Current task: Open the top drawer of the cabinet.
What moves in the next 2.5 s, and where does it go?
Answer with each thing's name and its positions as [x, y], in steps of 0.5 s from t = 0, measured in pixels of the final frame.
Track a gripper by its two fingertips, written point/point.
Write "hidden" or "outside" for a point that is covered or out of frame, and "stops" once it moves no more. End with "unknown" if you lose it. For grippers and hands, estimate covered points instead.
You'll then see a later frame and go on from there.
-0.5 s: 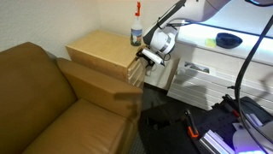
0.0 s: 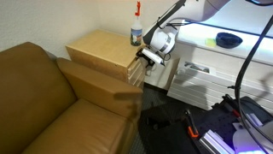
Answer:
light wooden drawer: [113, 51] [113, 51] [118, 52] [121, 53] [131, 57] [147, 63]
gripper: [146, 67]/[137, 60] [146, 67]/[137, 61] [152, 67]/[142, 61] [154, 67]/[144, 62] [165, 70]/[154, 65] [182, 73]/[171, 69]

